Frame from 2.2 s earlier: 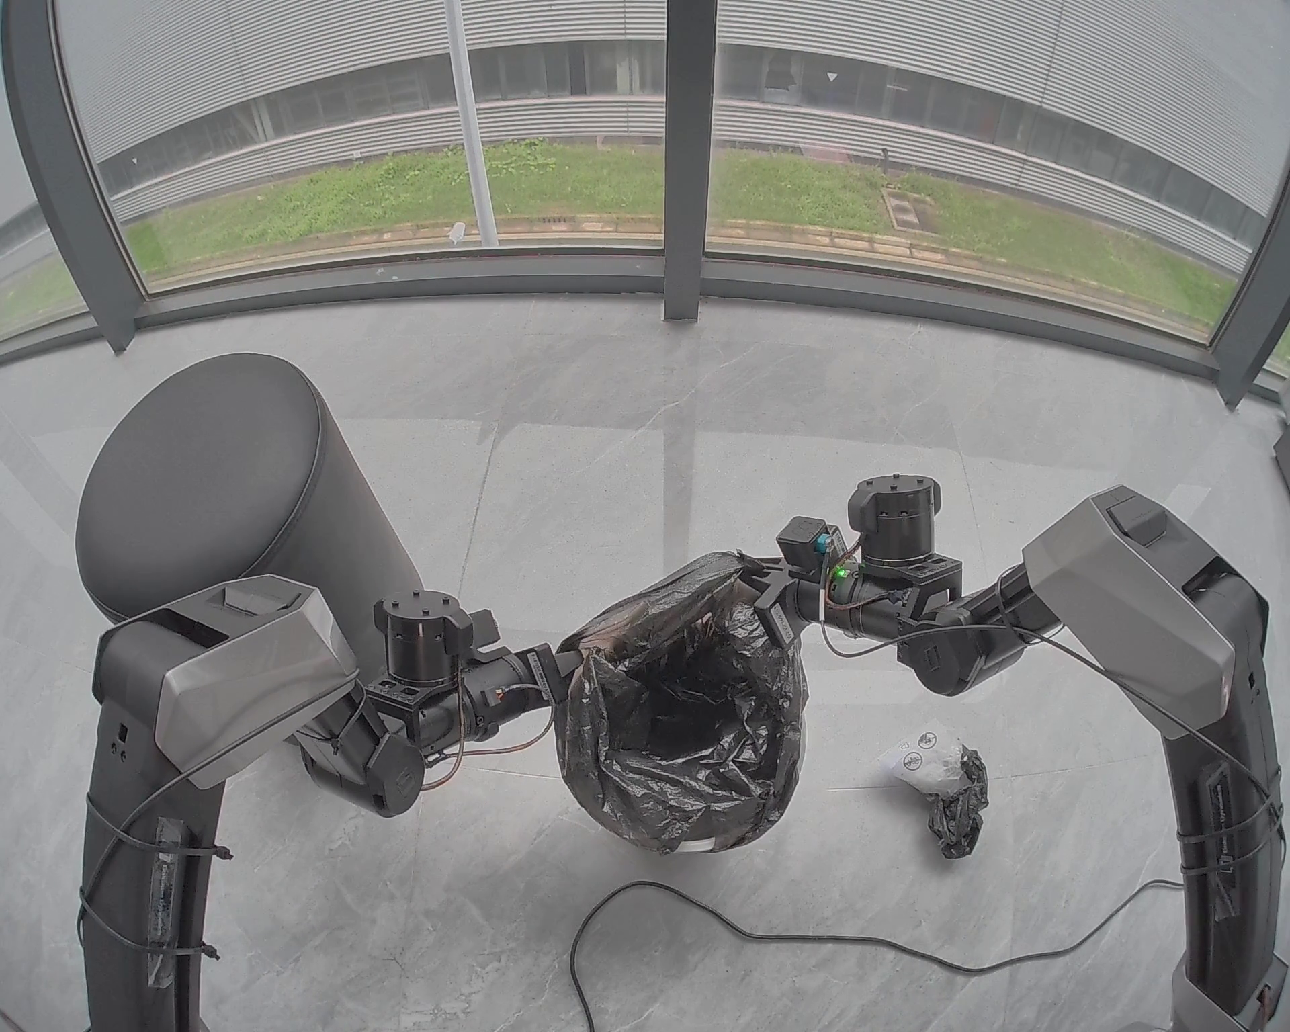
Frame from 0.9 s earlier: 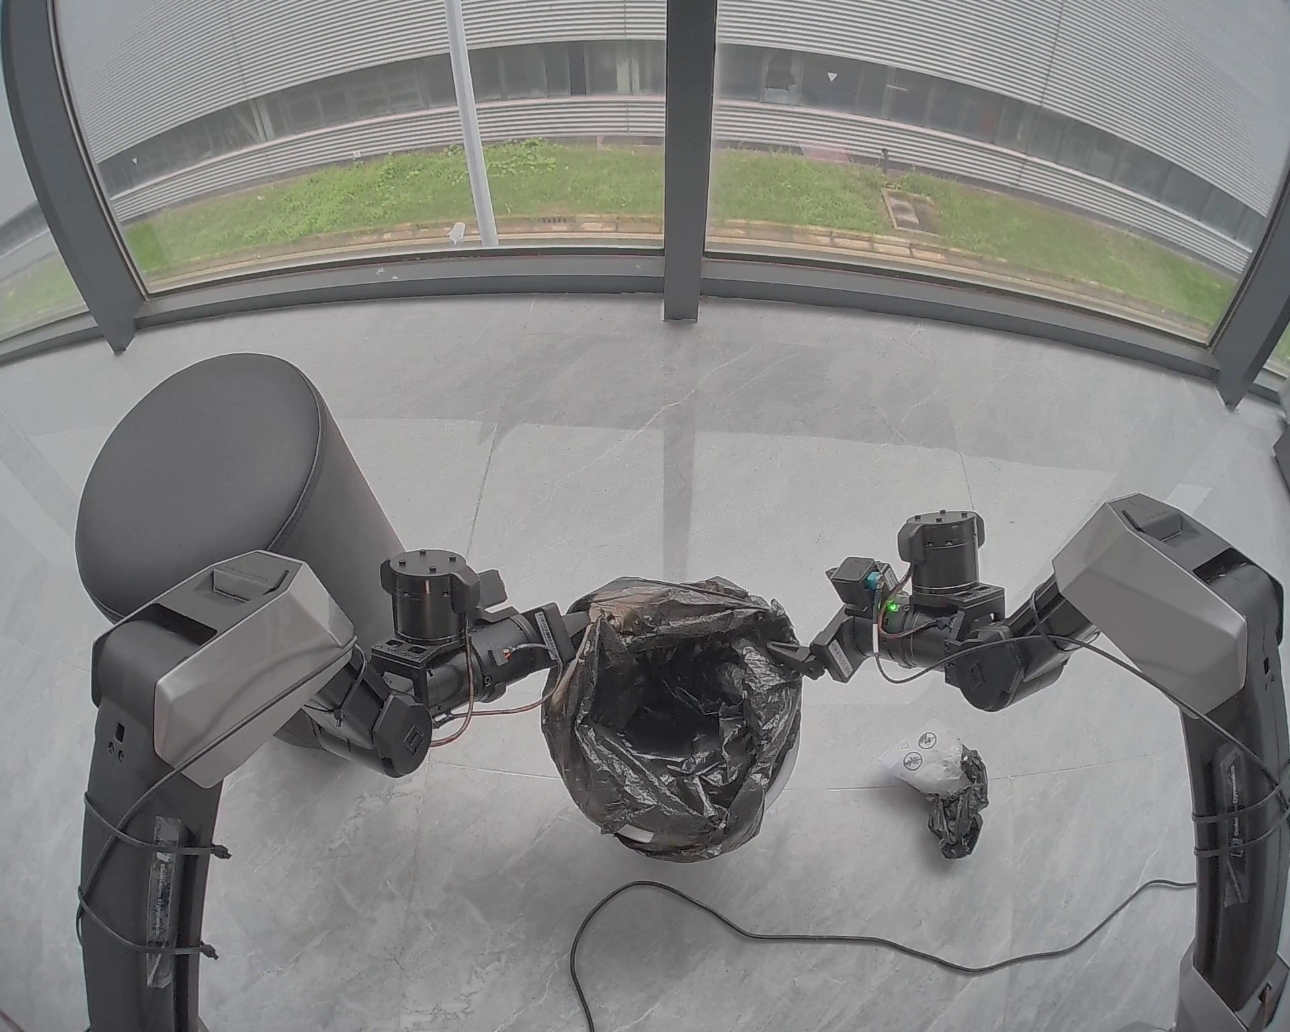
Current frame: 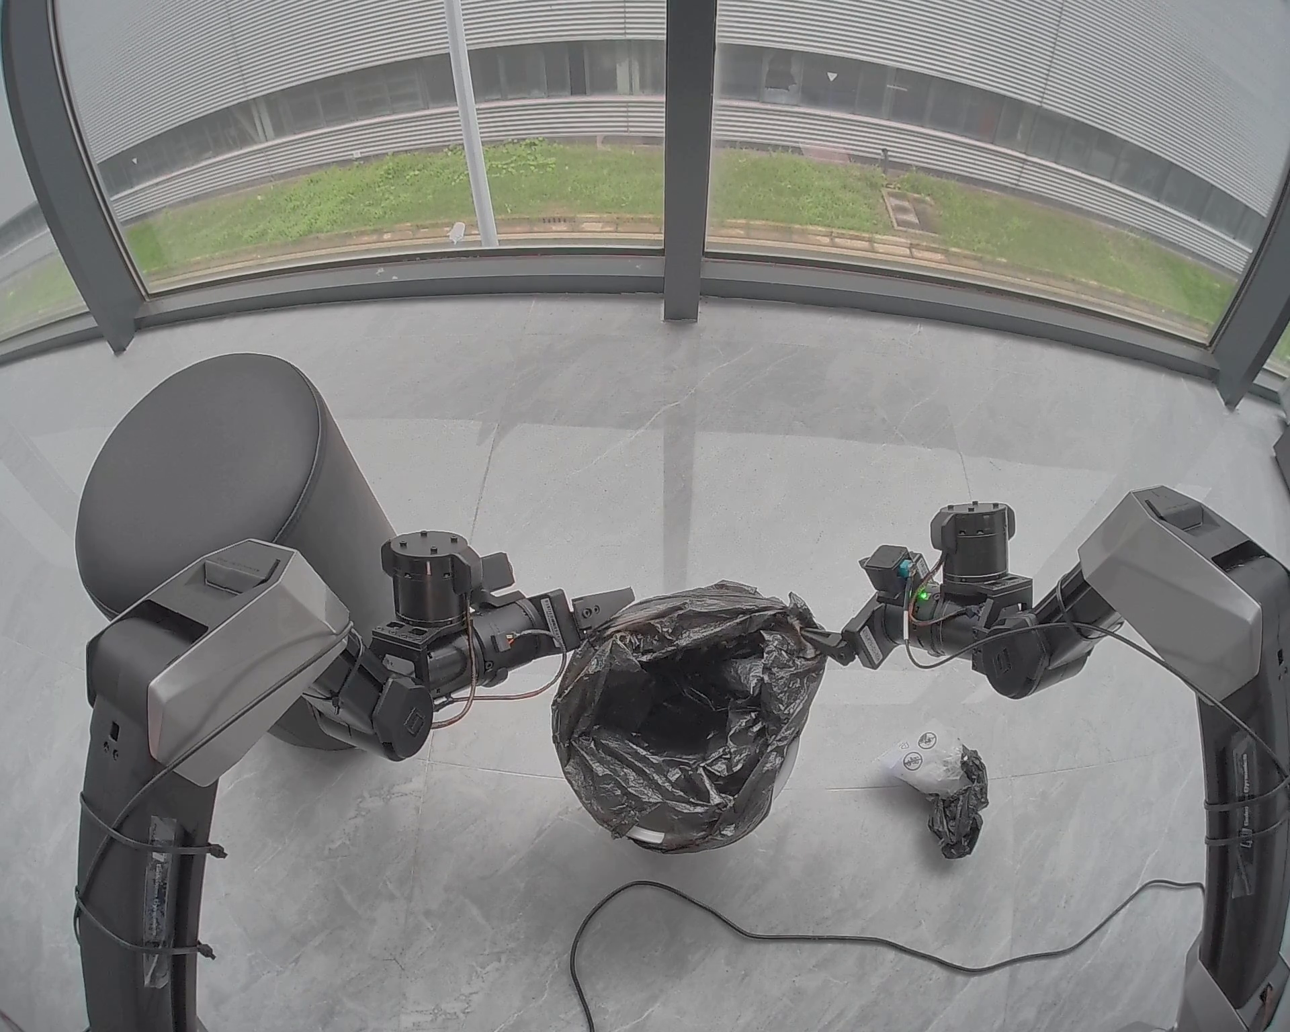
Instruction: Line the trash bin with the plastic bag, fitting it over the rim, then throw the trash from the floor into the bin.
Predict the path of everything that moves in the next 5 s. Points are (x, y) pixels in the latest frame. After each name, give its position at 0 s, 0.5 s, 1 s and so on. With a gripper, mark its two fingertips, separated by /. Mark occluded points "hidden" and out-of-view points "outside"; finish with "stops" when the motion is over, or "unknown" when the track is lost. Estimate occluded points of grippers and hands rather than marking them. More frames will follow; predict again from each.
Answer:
robot's left gripper: (565, 606)/(630, 591) (566, 625)/(636, 621) (571, 639)/(641, 637) (572, 648)/(641, 646) (569, 625)/(635, 620) (565, 592)/(631, 584) (569, 608)/(638, 601) (570, 626)/(642, 621) (565, 628)/(637, 623) (562, 642)/(633, 638) (559, 650)/(630, 647)
robot's right gripper: (806, 623)/(863, 560) (797, 616)/(853, 556) (789, 588)/(847, 529) (758, 591)/(815, 529) (754, 587)/(811, 522) (756, 582)/(814, 516) (774, 618)/(830, 548) (784, 706)/(838, 630) (773, 722)/(830, 655) (746, 742)/(802, 676) (774, 712)/(785, 700)

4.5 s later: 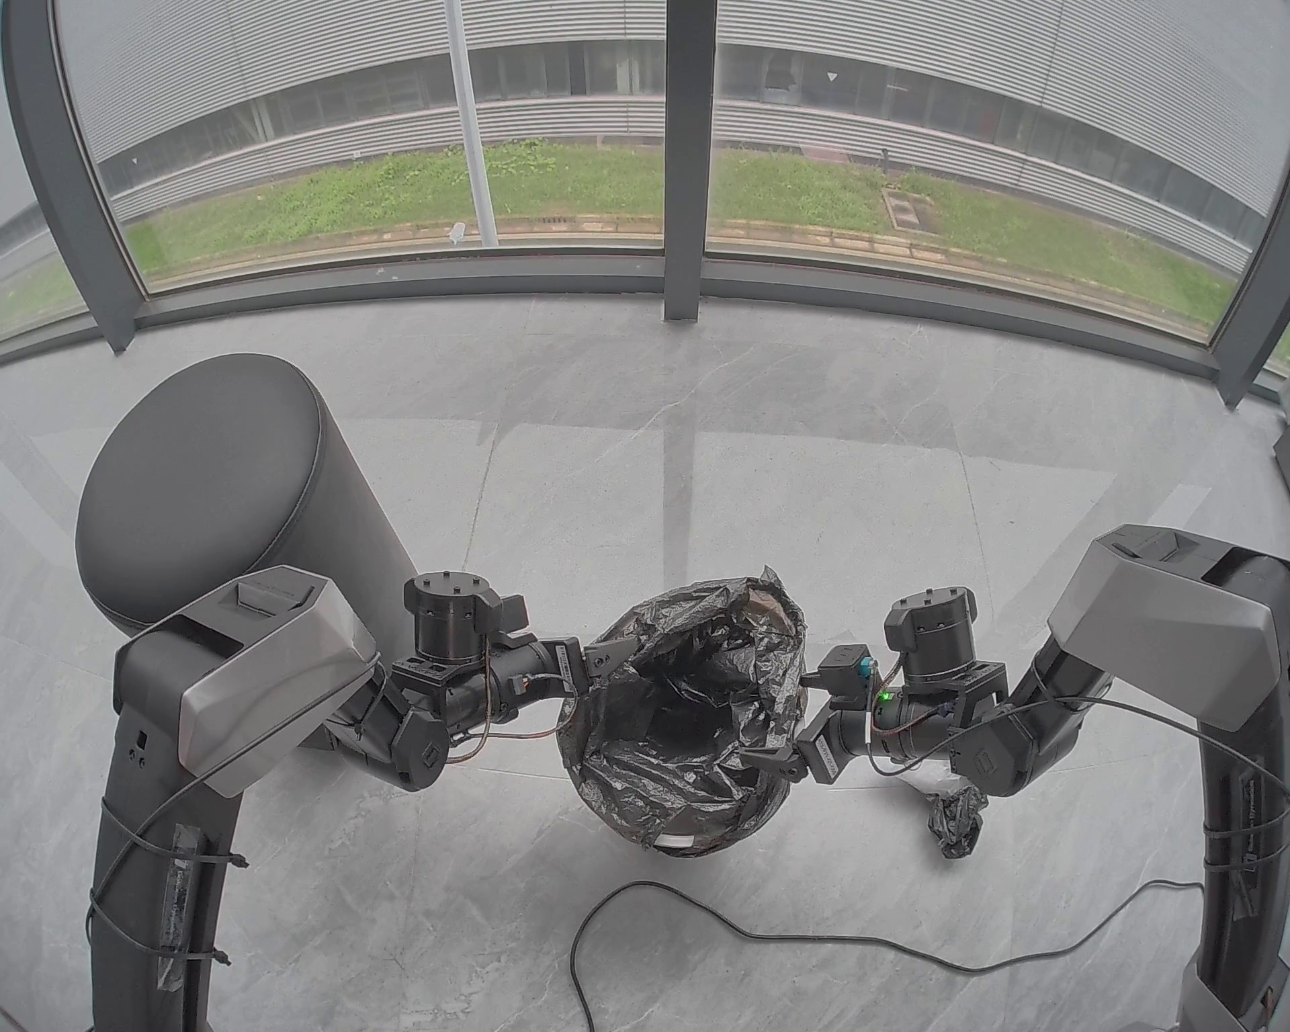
black plastic bin liner: (683, 714) (686, 710) (689, 707) (694, 705) (697, 704) (687, 711) (671, 722) (670, 726) (674, 734) stops
robot's left gripper: (562, 642)/(633, 638) (559, 650)/(630, 647) (559, 647)/(631, 645) (558, 657)/(630, 656) (555, 658)/(627, 657) (557, 652)/(628, 650) (550, 656)/(621, 656) (517, 646)/(583, 641) (519, 673)/(584, 668) (506, 672)/(570, 666) (497, 661)/(563, 658)
robot's right gripper: (746, 742)/(802, 676) (774, 712)/(785, 700) (803, 691)/(806, 688) (817, 661)/(820, 658) (812, 665)/(815, 662) (779, 678)/(835, 632) (782, 679)/(849, 625) (775, 672)/(845, 614) (773, 679)/(843, 619) (769, 668)/(841, 616) (797, 657)/(867, 614)

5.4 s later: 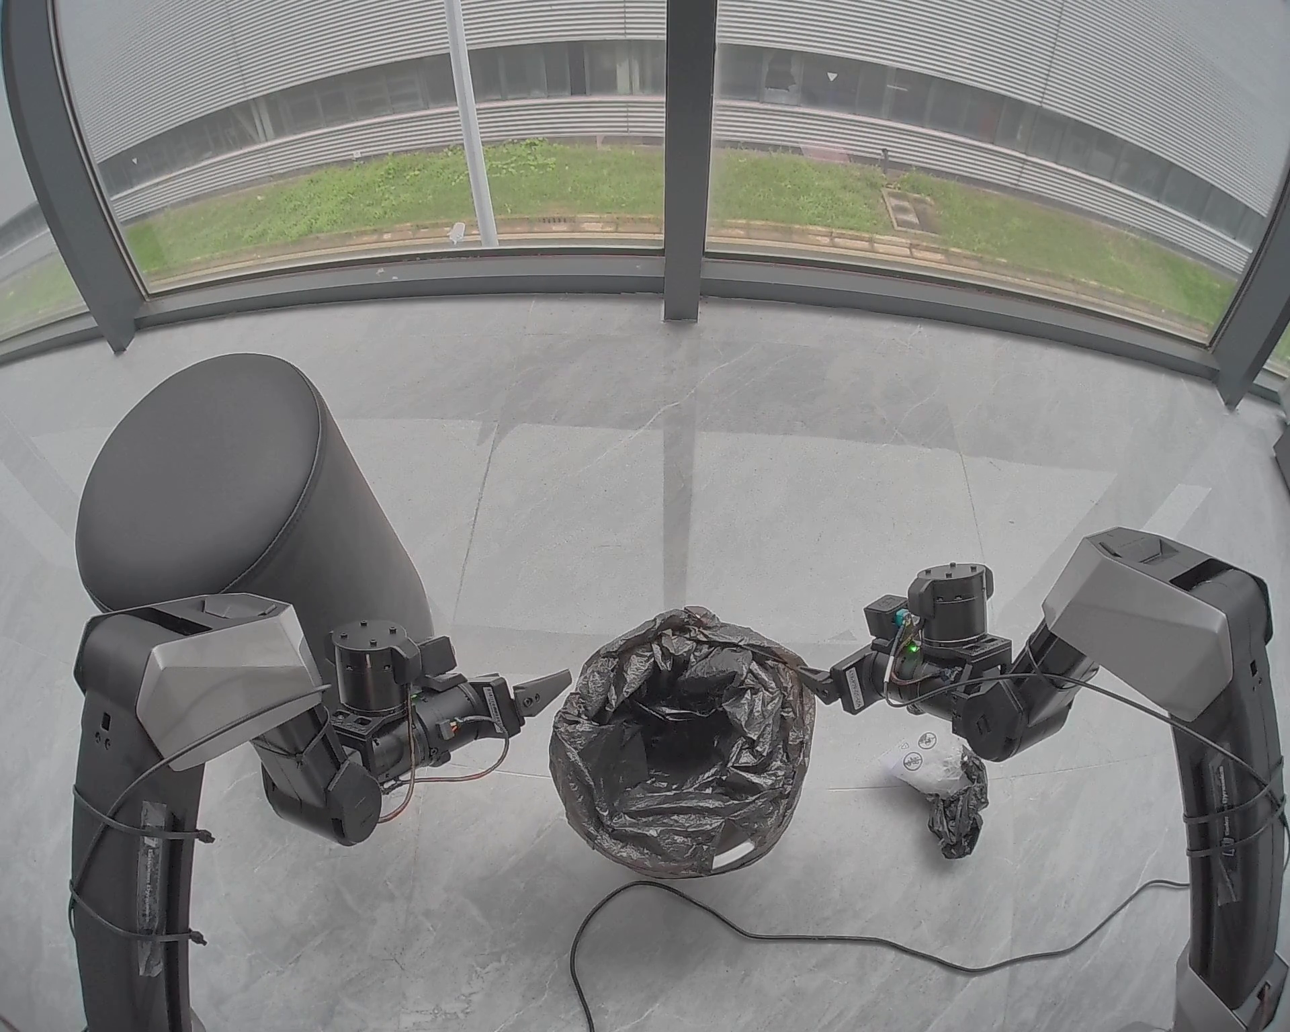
black plastic bin liner: (681, 742) (681, 754) (679, 754) (677, 754) (677, 754) (677, 754) (677, 754) (676, 754) (674, 756) (676, 765) (681, 769)
robot's left gripper: (503, 674)/(569, 672) (490, 698)/(557, 698) (490, 705)/(557, 705) (499, 697)/(566, 697) (598, 624)/(668, 620) (611, 624)/(683, 622) (585, 635)/(658, 634) (578, 632)/(649, 630) (554, 630)/(623, 625) (550, 661)/(618, 657) (534, 636)/(600, 631)
robot's right gripper: (803, 661)/(873, 621) (801, 692)/(867, 654) (799, 704)/(865, 663) (835, 693)/(902, 652) (850, 683)/(919, 639) (864, 675)/(935, 629) (856, 674)/(928, 627) (851, 679)/(922, 631) (842, 687)/(914, 637) stops

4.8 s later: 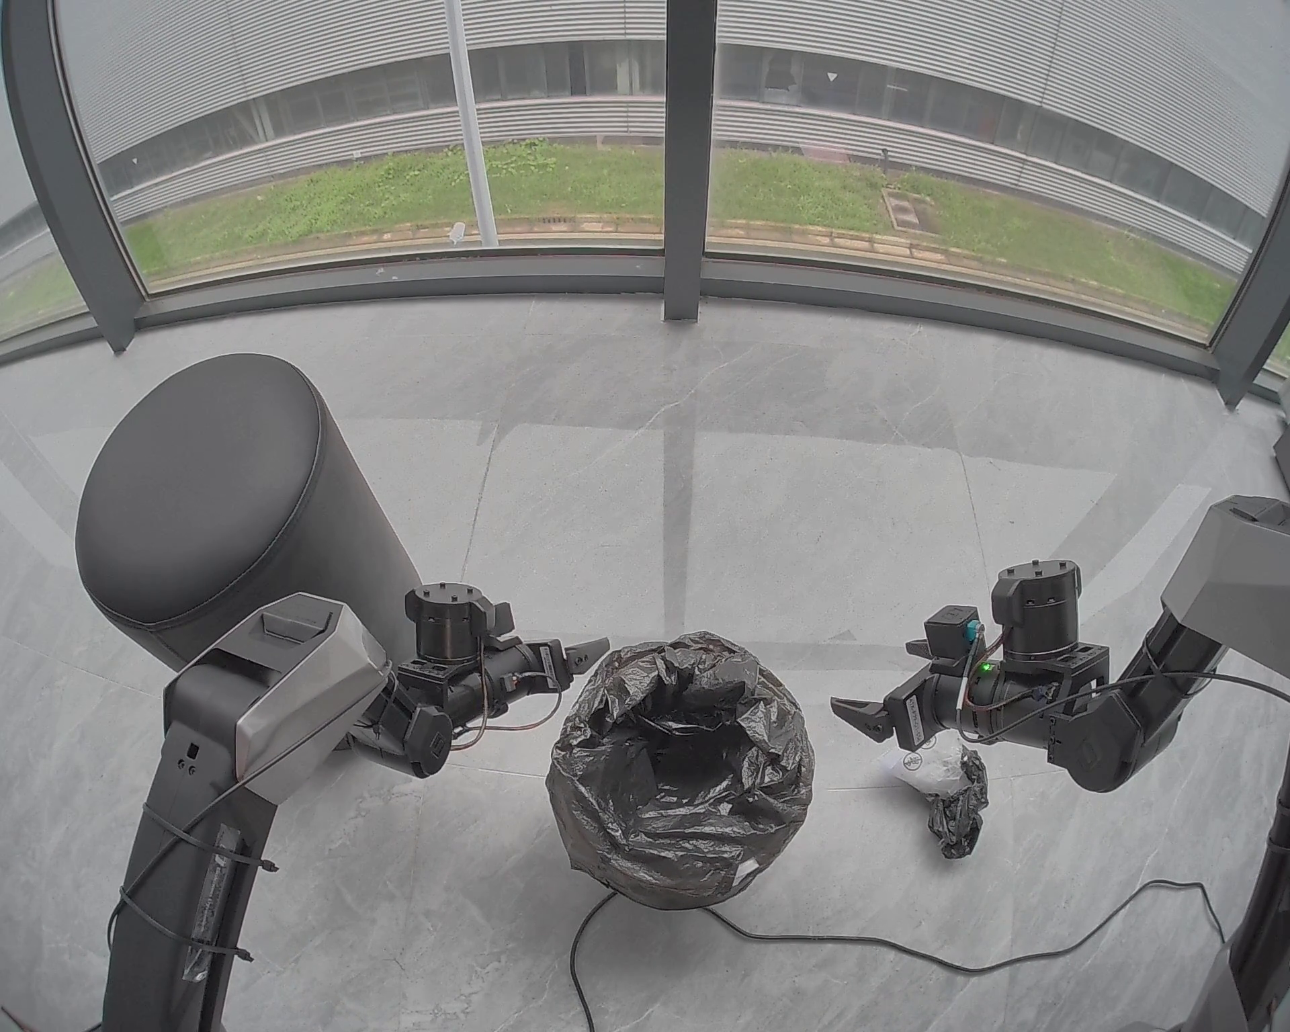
black plastic bin liner: (679, 772) (683, 765) (686, 747) (689, 693) stops
round trash bin: (681, 772) (685, 765) (688, 747) (689, 695) stops
crumpled white and black plastic trash: (943, 786) (944, 781) (945, 766) (941, 726) (941, 720) (933, 732) (928, 745) (936, 696) (907, 573) (720, 531) (643, 616)
robot's left gripper: (540, 642)/(607, 638) (539, 661)/(604, 652) (581, 619)/(625, 553) (601, 617)/(649, 548) (592, 611)/(649, 550) (575, 622)/(632, 561) (549, 623)/(609, 565) (530, 583)/(586, 522) (521, 566)/(578, 504) (507, 565)/(568, 505) (480, 564)/(543, 504)
robot's right gripper: (838, 694)/(910, 643) (879, 694)/(948, 646) (950, 699)/(1010, 654) (957, 656)/(1010, 609) (944, 666)/(990, 618) (931, 695)/(975, 649) (913, 753)/(946, 713) (914, 756)/(920, 751) (933, 525)/(940, 519) (688, 516)/(697, 509) (618, 597)/(625, 587)

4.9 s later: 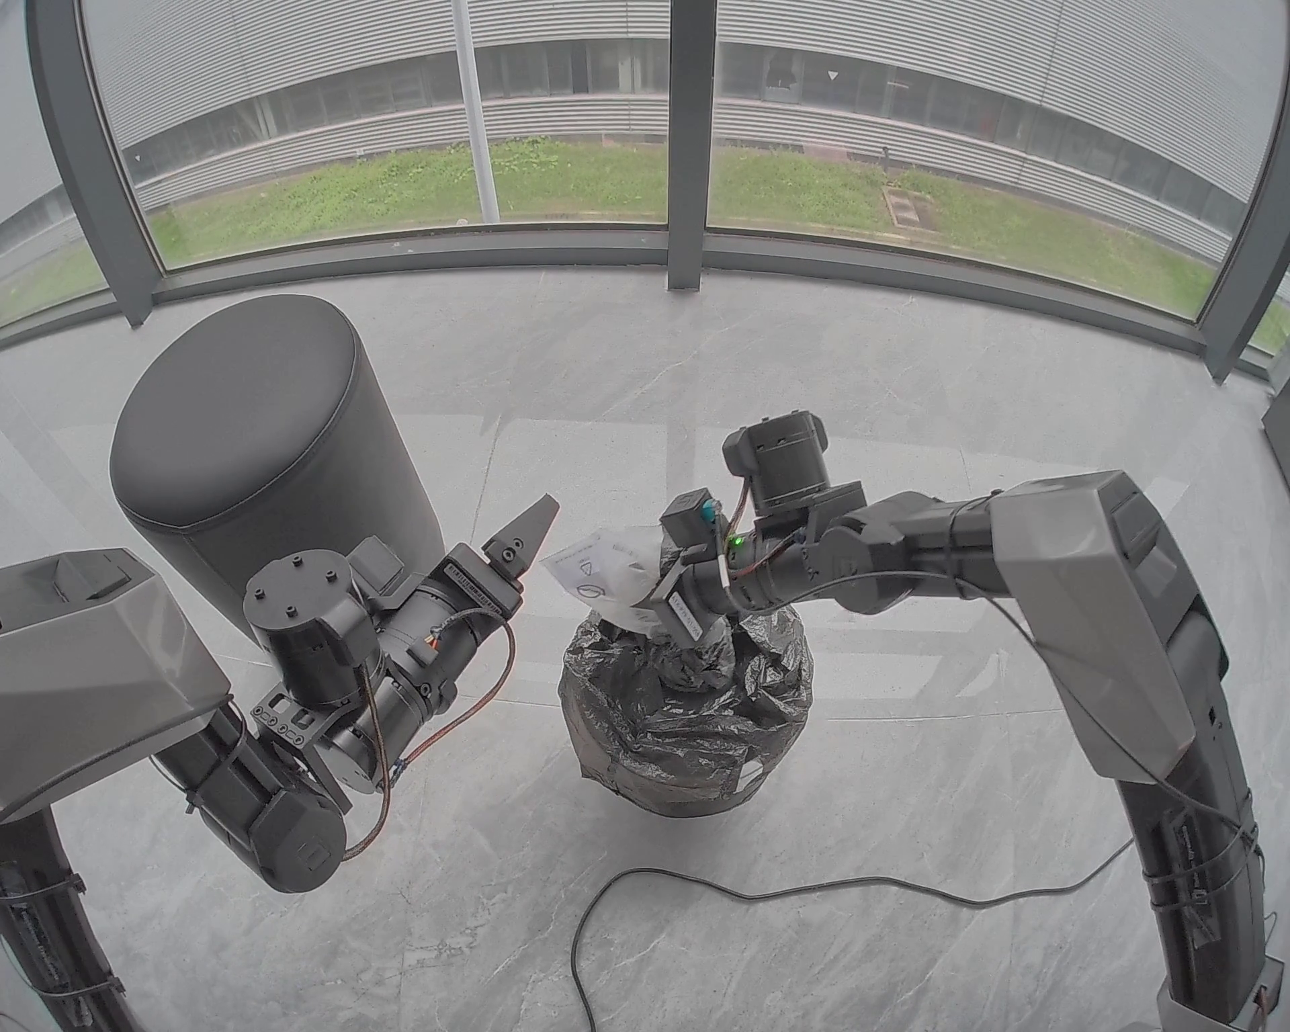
crumpled white and black plastic trash: (643, 605) (647, 655) (655, 678) (656, 688) (660, 705) (665, 665) (671, 638) (672, 677) stops
robot's left gripper: (487, 562)/(551, 502) (464, 568)/(527, 509) (466, 573)/(529, 514) (467, 587)/(533, 532) (457, 594)/(524, 540) (459, 593)/(526, 539) (466, 600)/(534, 547) (455, 597)/(523, 542) (461, 606)/(531, 555) (436, 611)/(512, 567) (306, 596)/(379, 565)
robot's right gripper: (629, 587)/(636, 577) (615, 646)/(655, 578) (627, 637)/(671, 561) (647, 655)/(654, 642) (657, 683)/(659, 680) (666, 617)/(668, 613) (694, 559)/(696, 555) (658, 648)/(695, 568) (722, 596)/(762, 522) (891, 561)/(932, 509) (1135, 506)/(1159, 461)

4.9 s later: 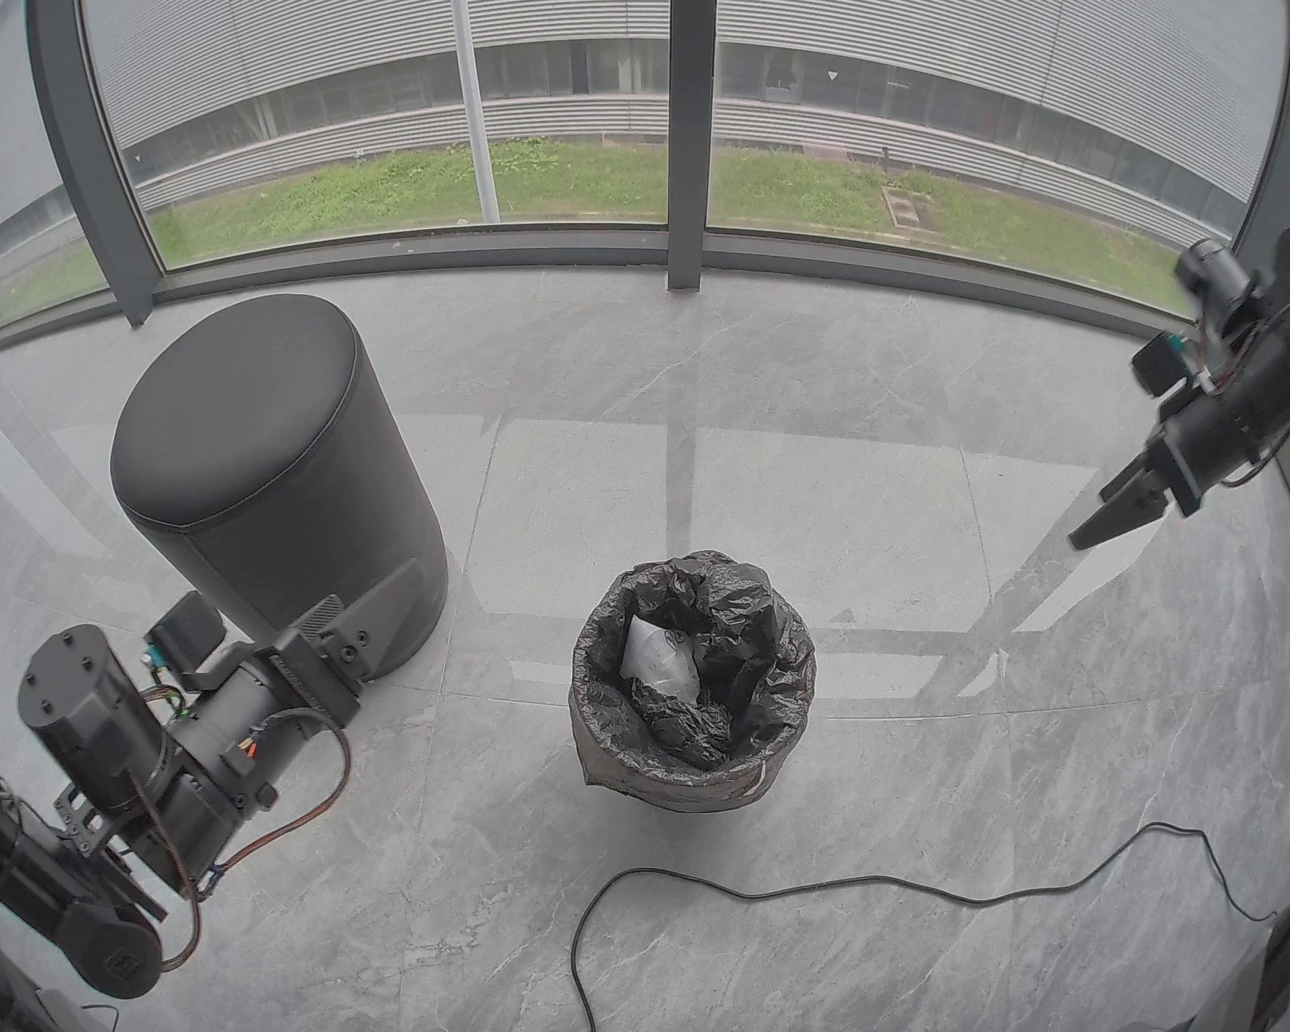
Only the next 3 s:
robot's left gripper: (337, 601)/(412, 568) (192, 613)/(260, 597) (81, 736)/(147, 749) (43, 870)/(118, 883) (26, 871)/(97, 882) (3, 873)/(81, 880) (14, 865)/(93, 881)
robot's right gripper: (1083, 533)/(1112, 492) outside (1273, 767)/outside (1154, 943)/(1222, 844) (1148, 974)/(1225, 853) (1223, 859)/outside (1223, 859)/outside

